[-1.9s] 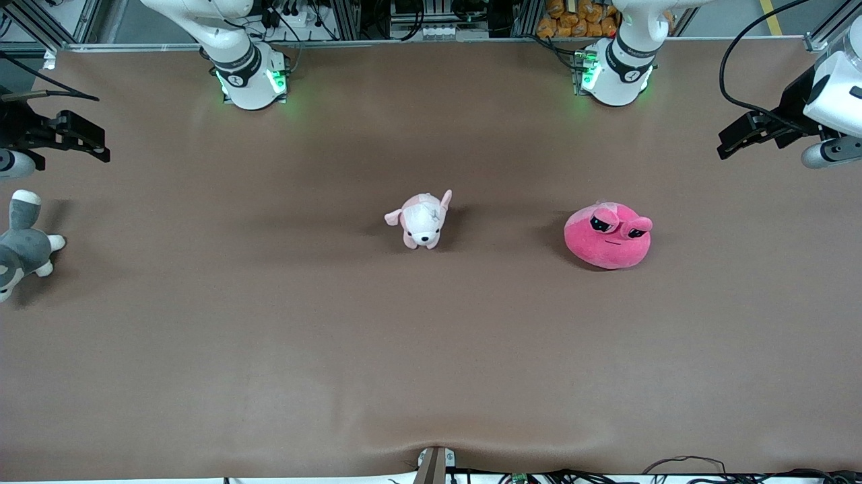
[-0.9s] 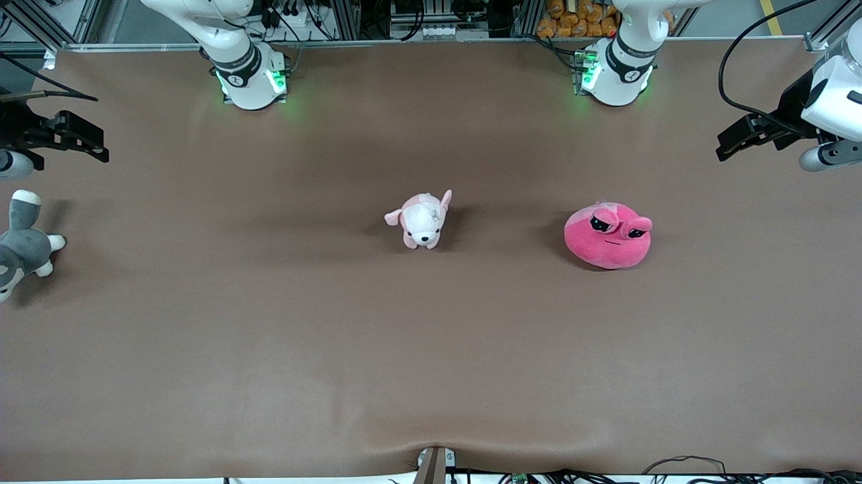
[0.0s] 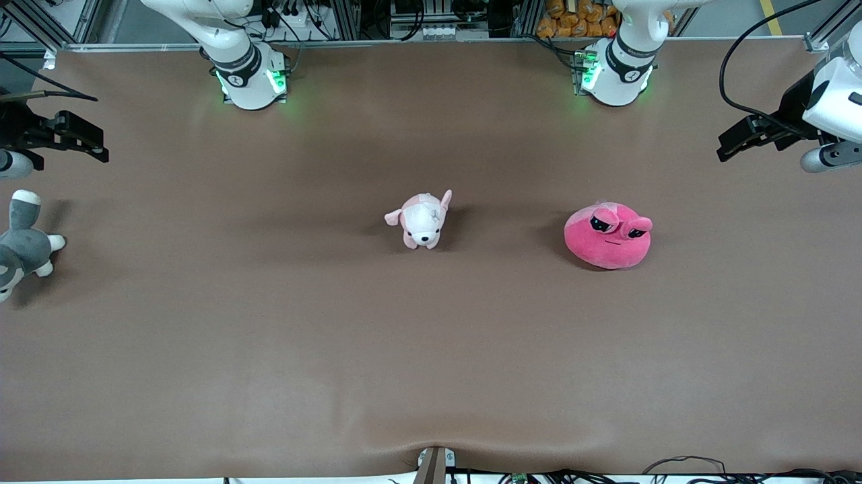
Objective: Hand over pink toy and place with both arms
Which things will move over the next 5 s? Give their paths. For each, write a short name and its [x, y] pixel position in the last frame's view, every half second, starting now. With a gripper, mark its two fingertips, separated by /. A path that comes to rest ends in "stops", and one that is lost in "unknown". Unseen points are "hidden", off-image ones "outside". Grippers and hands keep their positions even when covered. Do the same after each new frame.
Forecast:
robot's left gripper: [724, 160]/[777, 148] [727, 160]/[780, 148] [726, 161]/[779, 148] [724, 163]/[775, 150] [713, 174]/[760, 155] [690, 182]/[724, 152] [674, 205]/[698, 168] [660, 223]/[674, 184] [646, 231]/[650, 191] [640, 233]/[635, 193] [637, 239]/[632, 200]

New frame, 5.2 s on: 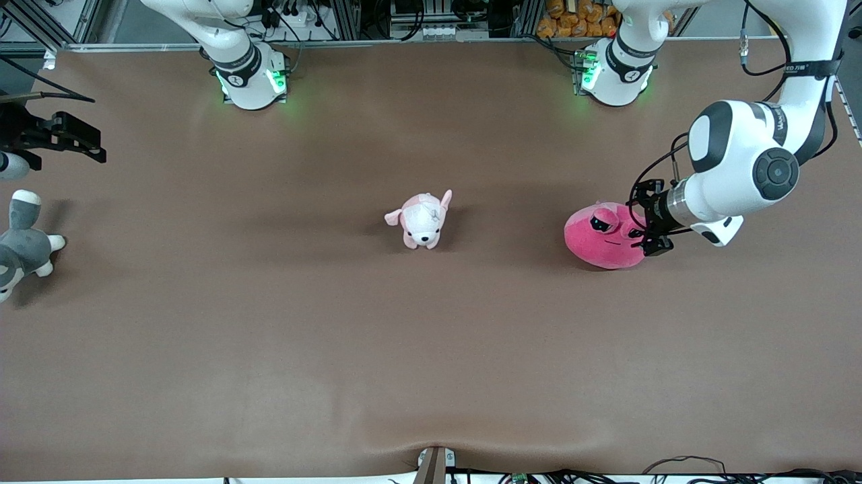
bright pink round plush toy: [607, 235] [607, 235] [607, 235] [607, 235] [607, 235] [605, 235] [611, 239] [596, 243] [563, 243] [530, 241] [479, 246]
robot's left gripper: [636, 243]/[631, 204] [634, 244]/[628, 206] [642, 240]/[636, 211] [639, 240]/[633, 213] [630, 234]/[627, 219] [628, 229]/[627, 224] [631, 230]/[630, 225] [621, 231]/[620, 226] [593, 231]/[592, 225] [563, 224]/[562, 218] [511, 228]/[508, 222]
robot's right gripper: [42, 164]/[102, 157] [42, 164]/[102, 157] [41, 164]/[101, 157] [40, 164]/[100, 157] [40, 164]/[100, 157] [40, 164]/[100, 157] [40, 164]/[100, 158] [42, 169]/[101, 163] [36, 229]/[96, 218] [123, 221]/[169, 231] [253, 170]/[270, 212]

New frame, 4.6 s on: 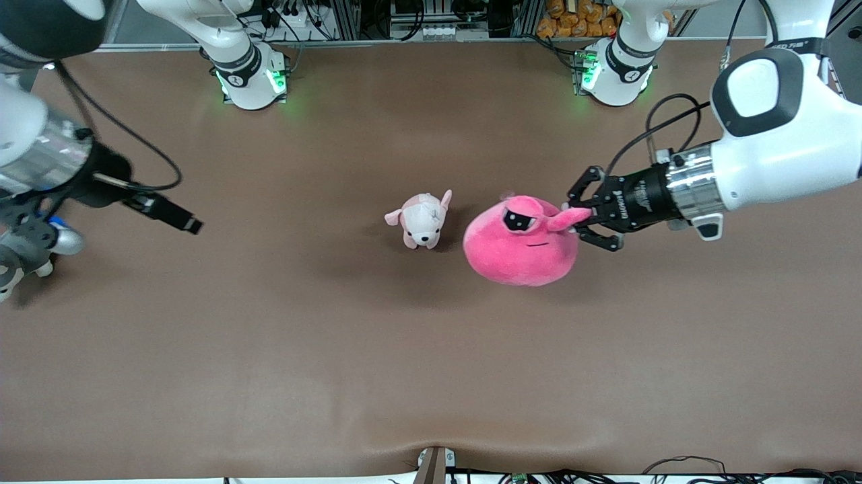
bright pink round plush toy: [521, 241] [462, 249] [414, 226] [381, 232] [348, 237] [264, 263] [172, 293] stops
robot's left gripper: [551, 222]/[549, 216] [489, 227]/[487, 221] [433, 204]/[431, 198] [413, 191]/[410, 185] [410, 195]/[404, 180] [437, 212]/[417, 164] [480, 205]/[465, 156] [543, 201]/[544, 152] [610, 197]/[631, 156] [653, 199]/[688, 168] [700, 192]/[746, 169]
robot's right gripper: [162, 207]/[199, 227] [291, 165]/[299, 213] [378, 175]/[371, 226] [385, 191]/[380, 218] [338, 223]/[336, 232] [184, 264]/[182, 271] [136, 286]/[136, 291] [145, 285]/[146, 289] [142, 275]/[144, 291] [101, 278]/[102, 320] [88, 244]/[106, 281]

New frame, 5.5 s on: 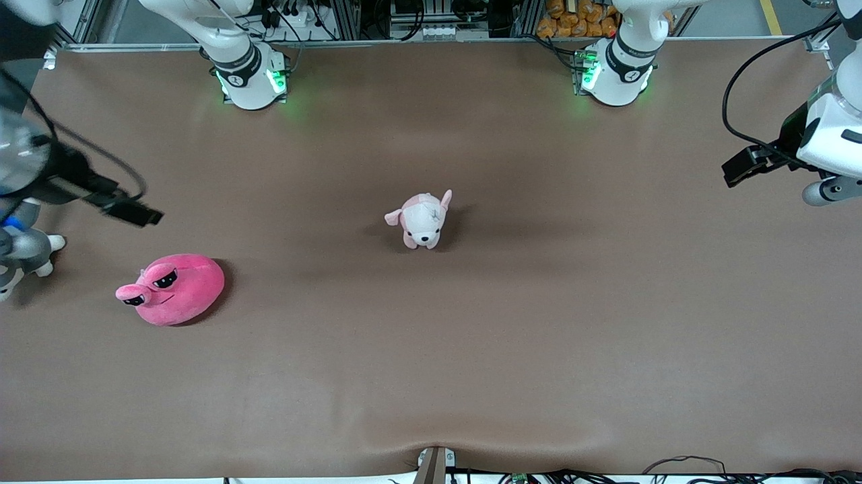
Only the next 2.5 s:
robot's left gripper: [734, 184]/[791, 167] [743, 165]/[800, 151] [719, 137]/[778, 125] [715, 125]/[771, 114] [723, 136]/[780, 125] [730, 142]/[787, 131]
robot's right gripper: [116, 188]/[159, 216] [66, 190]/[130, 193] [54, 185]/[112, 186] [85, 160]/[144, 157] [68, 167]/[129, 163] [62, 167]/[123, 164]

